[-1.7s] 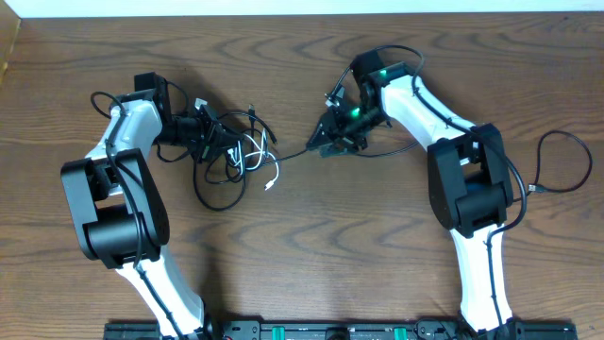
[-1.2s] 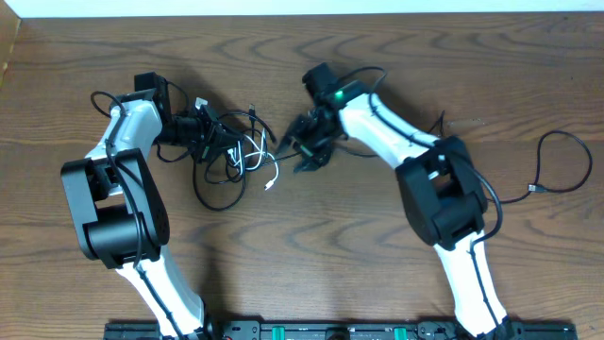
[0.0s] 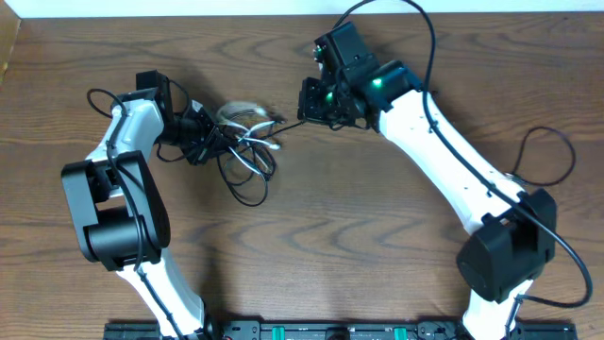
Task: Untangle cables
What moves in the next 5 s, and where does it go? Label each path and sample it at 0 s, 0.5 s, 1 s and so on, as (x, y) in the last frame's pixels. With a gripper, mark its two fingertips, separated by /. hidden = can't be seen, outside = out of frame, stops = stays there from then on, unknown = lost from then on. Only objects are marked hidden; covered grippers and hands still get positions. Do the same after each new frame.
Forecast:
white cable: (247, 137) (243, 142) (245, 147) (274, 152) (280, 153) (281, 155) (264, 154) (242, 151) (225, 149) stops
long black cable with tag: (415, 142) (407, 139) (402, 137) (409, 139) (411, 140) (411, 140) (406, 141) (401, 142) stops
short black cable: (245, 166) (242, 160) (243, 157) (258, 168) (261, 170) (261, 170) (247, 169) (228, 169) (213, 168) stops
robot's left gripper: (233, 143)/(233, 142) (223, 145)/(226, 140) (204, 157)/(223, 132) (207, 147)/(228, 125) (254, 165)/(276, 160) (258, 164)/(282, 159) (238, 158)/(240, 157) (198, 159)/(204, 156) stops
robot's right gripper: (303, 110)/(303, 110) (325, 95)/(325, 95) (370, 85)/(370, 85) (385, 88)/(385, 88) (386, 88)/(386, 88) (386, 89)/(386, 89) (417, 90)/(417, 90) (482, 73)/(482, 73) (413, 72)/(437, 77) (302, 91)/(329, 98) (257, 114)/(267, 127)

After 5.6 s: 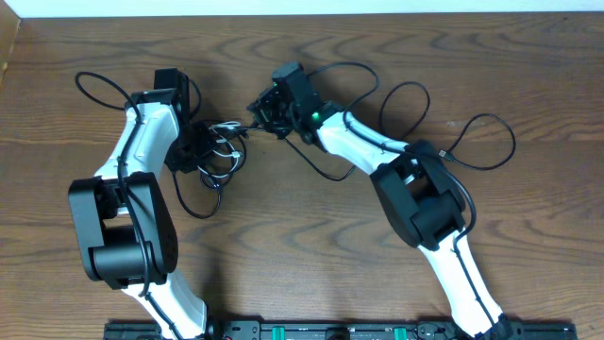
white cable: (222, 148) (222, 148) (222, 148) (223, 147) (230, 137) (237, 127) (247, 110) (259, 99) (257, 114) (274, 121) (284, 126)
short black cable: (210, 169) (210, 169) (210, 169) (210, 169) (211, 165) (213, 161) (220, 151) (230, 140) (231, 138) (244, 134) (252, 136)
robot's left gripper: (196, 162)/(204, 157) (196, 162)/(204, 157) (196, 162)/(204, 157) (196, 162)/(204, 157) (196, 162)/(204, 157) (192, 166)/(216, 153) (243, 150)/(262, 147) (241, 141)/(258, 139) (241, 143)/(242, 143) (205, 150)/(208, 149) (225, 152)/(235, 147)
robot's right gripper: (252, 106)/(256, 113) (275, 108)/(288, 109) (262, 131)/(275, 116) (261, 139)/(272, 122) (268, 136)/(268, 136) (272, 122)/(272, 122) (284, 96)/(284, 96) (290, 84)/(290, 84) (295, 87)/(295, 87) (327, 80)/(327, 80) (339, 81)/(339, 81)

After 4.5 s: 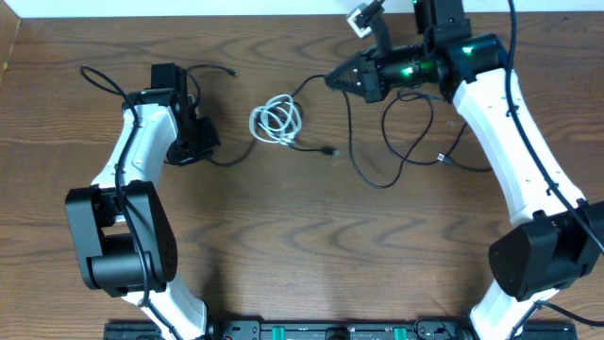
white cable: (276, 121) (285, 127) (283, 130) (281, 134) (277, 137) (277, 140) (262, 152) (242, 164) (222, 180) (198, 200) (197, 204)
long black cable with tag: (400, 132) (402, 134) (402, 134) (398, 136) (397, 136) (397, 136) (395, 136) (394, 133) (406, 129) (426, 126) (424, 126)
short black cable: (245, 134) (253, 136) (253, 136) (252, 139) (251, 141) (252, 142) (247, 144) (237, 149) (264, 156) (315, 164) (319, 168)
robot's left gripper: (204, 151)/(206, 150) (230, 151)/(240, 146) (251, 152)/(257, 135) (258, 136)/(260, 117) (258, 133)/(259, 118) (259, 127)/(259, 124) (237, 143)/(237, 141) (184, 173)/(184, 172) (147, 192)/(147, 191) (133, 200)/(133, 199) (164, 170)/(172, 154)
robot's right gripper: (329, 80)/(329, 80) (339, 81)/(339, 81) (337, 85)/(337, 85) (325, 93)/(325, 93) (324, 93)/(324, 93) (324, 94)/(324, 94) (325, 97)/(325, 97) (330, 76)/(330, 76) (394, 36)/(394, 36) (440, 28)/(440, 28) (392, 39)/(392, 39)

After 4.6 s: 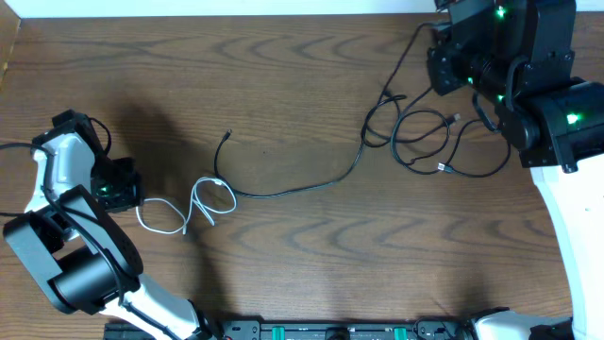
white cable: (193, 204) (198, 204) (202, 203) (206, 203) (211, 203) (215, 203) (215, 203) (215, 203) (213, 205) (211, 207) (210, 209)
long black cable with tag: (429, 126) (423, 126) (416, 127) (412, 127) (412, 127) (412, 127) (412, 127) (410, 127) (425, 125) (444, 123) (461, 125)
short black cable: (326, 165) (317, 169) (309, 172) (304, 174) (304, 174) (304, 174) (304, 174) (293, 172) (281, 168) (268, 163) (260, 160)
robot's left gripper: (135, 199)/(135, 197) (164, 164)/(173, 147) (186, 137)/(204, 121) (243, 154)/(269, 150) (262, 159)/(300, 158) (299, 169)/(334, 172) (322, 180)/(350, 183) (323, 175)/(325, 175) (264, 172)/(265, 171) (239, 167)/(240, 167) (237, 167)/(239, 167)
robot's right gripper: (428, 32)/(428, 32) (390, 40)/(390, 40) (387, 43)/(387, 43) (386, 46)/(386, 46) (386, 47)/(386, 47) (387, 47)/(387, 47) (386, 47)/(386, 47) (387, 48)/(387, 48) (420, 34)/(420, 34) (534, 30)/(534, 30) outside

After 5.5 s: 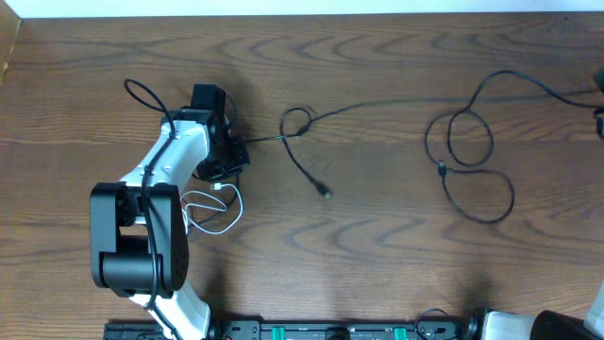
long black cable with tag: (474, 137) (479, 155) (472, 160) (476, 168) (482, 168) (485, 168) (487, 165) stops
short black cable: (260, 159) (253, 149) (252, 142) stops
robot's right gripper: outside outside outside (556, 145)/(556, 145) (463, 150)/(485, 159) (448, 168)/(478, 177) (460, 168)/(460, 168) (530, 74)/(530, 74) (493, 121)/(521, 135) (458, 156)/(492, 168) (449, 170)/(467, 175)

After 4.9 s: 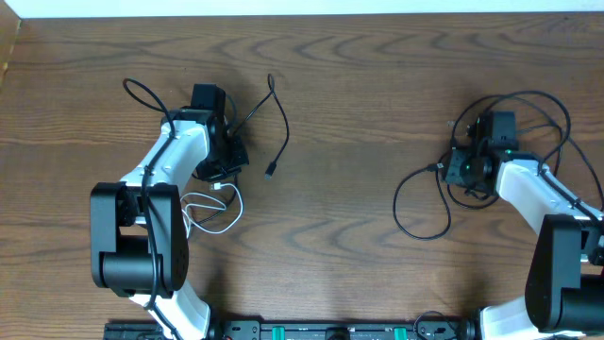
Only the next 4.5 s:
long black cable with tag: (489, 163) (489, 163) (489, 163) (489, 163) (489, 163) (498, 162) (537, 156) (552, 159) stops
robot's left gripper: (233, 167)/(235, 167) (233, 168)/(235, 167) (233, 168)/(235, 167) (233, 164)/(235, 163) (231, 164)/(237, 162) (227, 166)/(241, 161) (226, 166)/(242, 161) (226, 165)/(242, 160) (229, 160)/(242, 156) (236, 151)/(246, 148)
robot's right gripper: (446, 169)/(470, 175) (460, 169)/(460, 169) (466, 118)/(466, 118) (394, 164)/(418, 161) (383, 207)/(406, 201) (420, 207)/(420, 207) (498, 177)/(498, 177) (523, 179)/(553, 198) (471, 135)/(509, 155) (402, 134)/(440, 141)

